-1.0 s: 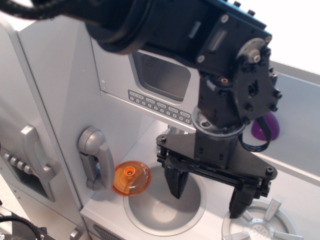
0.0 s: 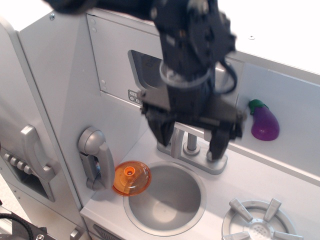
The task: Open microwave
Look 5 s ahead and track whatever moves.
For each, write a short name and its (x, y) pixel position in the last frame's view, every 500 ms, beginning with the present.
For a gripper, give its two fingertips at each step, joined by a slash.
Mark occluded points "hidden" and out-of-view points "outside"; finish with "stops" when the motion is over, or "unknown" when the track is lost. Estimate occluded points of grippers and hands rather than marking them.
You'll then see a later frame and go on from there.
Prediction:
white microwave door: (161, 78) (161, 78) (161, 78) (158, 84) (155, 89) (154, 91) (154, 91) (154, 91) (146, 97) (103, 109) (78, 116)
black robot gripper: (165, 145)/(215, 160) (195, 116)/(245, 125) (205, 101)/(244, 108) (190, 120)/(226, 128) (176, 138)/(209, 148) (198, 180)/(251, 206) (242, 160)/(299, 182) (240, 114)/(294, 128) (193, 101)/(239, 115) (122, 121)/(168, 138) (79, 133)/(125, 152)

